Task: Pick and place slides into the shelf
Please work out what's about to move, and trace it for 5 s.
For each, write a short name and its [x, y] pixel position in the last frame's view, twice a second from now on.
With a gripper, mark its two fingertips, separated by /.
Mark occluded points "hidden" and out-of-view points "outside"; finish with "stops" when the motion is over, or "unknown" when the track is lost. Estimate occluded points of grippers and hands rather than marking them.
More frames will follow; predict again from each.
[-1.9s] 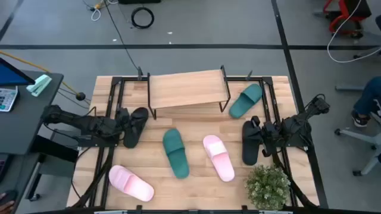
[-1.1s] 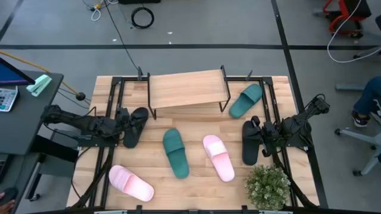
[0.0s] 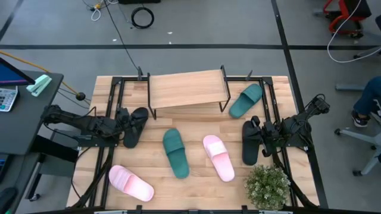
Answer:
robot's left gripper: [148, 117]/[148, 118] [148, 117]/[148, 118] [148, 117]/[148, 118] [148, 117]/[148, 118] [148, 117]/[148, 118] [148, 117]/[148, 118] [147, 112]/[147, 113] [150, 124]/[150, 125] [142, 121]/[143, 125] [137, 126]/[138, 130] [135, 119]/[136, 125]
robot's right gripper: [243, 139]/[242, 138] [243, 139]/[242, 138] [243, 139]/[242, 138] [243, 139]/[242, 138] [243, 139]/[242, 138] [243, 139]/[242, 138] [243, 138]/[243, 137] [241, 139]/[240, 138] [236, 134]/[236, 129] [233, 127]/[234, 120] [233, 128]/[234, 122]

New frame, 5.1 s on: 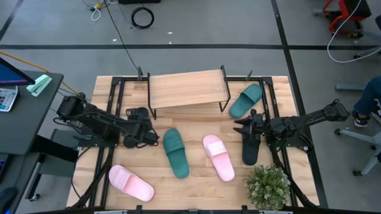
black slide sandal: [136, 127] [136, 125] [135, 127] [135, 128] [146, 116] [157, 103] [163, 92] [160, 88] [157, 87] [154, 88] [152, 89]
robot's left gripper: [136, 119]/[137, 124] [134, 115]/[136, 120] [132, 115]/[134, 119] [134, 123]/[134, 123] [139, 138]/[139, 138] [155, 105]/[156, 106] [158, 79]/[158, 80] [158, 79]/[158, 79] [152, 79]/[152, 79] [151, 76]/[151, 76] [151, 81]/[151, 82]

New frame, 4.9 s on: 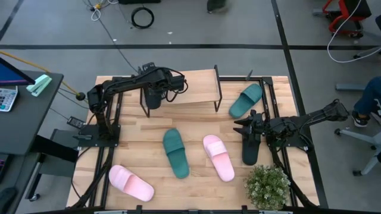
robot's left gripper: [151, 79]/[151, 80] [150, 80]/[152, 85] [151, 81]/[153, 88] [153, 83]/[155, 91] [156, 89]/[158, 96] [162, 103]/[163, 108] [166, 106]/[166, 106] [173, 107]/[173, 107] [168, 110]/[168, 110] [160, 109]/[160, 109] [161, 110]/[162, 113]

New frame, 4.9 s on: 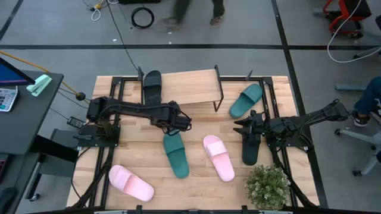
robot's right gripper: [233, 129]/[234, 123] [234, 137]/[233, 131] [239, 150]/[236, 142] [221, 156]/[220, 148] [219, 164]/[220, 157] [220, 166]/[221, 159] [231, 173]/[232, 164] [235, 172]/[237, 164] [242, 165]/[243, 156] [244, 144]/[246, 136] [251, 136]/[253, 129]

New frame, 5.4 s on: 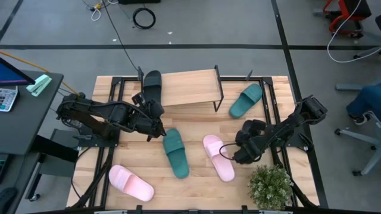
black slide sandal: [250, 141] [242, 143] [211, 141] [192, 115] [180, 89] [167, 82] [168, 75] [170, 77] [169, 80] stops
robot's left gripper: [158, 107]/[161, 112] [158, 106]/[162, 113] [158, 106]/[161, 112] [150, 96]/[154, 102] [145, 90]/[150, 96] stops
robot's right gripper: [249, 135]/[251, 130] [244, 132]/[244, 131] [211, 127]/[211, 127] [193, 93]/[194, 93] [180, 82]/[180, 82] [169, 73]/[169, 72] [169, 68]/[169, 67] [172, 68]/[172, 68] [169, 73]/[171, 69] [168, 73]/[171, 69] [181, 77]/[181, 77]

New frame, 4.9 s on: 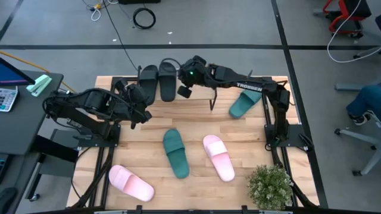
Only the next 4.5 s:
robot's left gripper: [145, 91]/[149, 96] [145, 91]/[149, 97] [145, 91]/[149, 96] [145, 91]/[149, 96] [145, 91]/[149, 96] [145, 91]/[149, 96] [146, 91]/[150, 96] [146, 91]/[150, 97] [157, 85]/[160, 90] [182, 74]/[182, 75]
robot's right gripper: [181, 77]/[182, 75] [183, 79]/[183, 79] [179, 78]/[179, 78] [177, 77]/[177, 77] [172, 77]/[172, 77] [176, 80]/[176, 80] [174, 77]/[174, 77] [176, 80]/[176, 80] [199, 87]/[199, 87] [218, 100]/[218, 99]

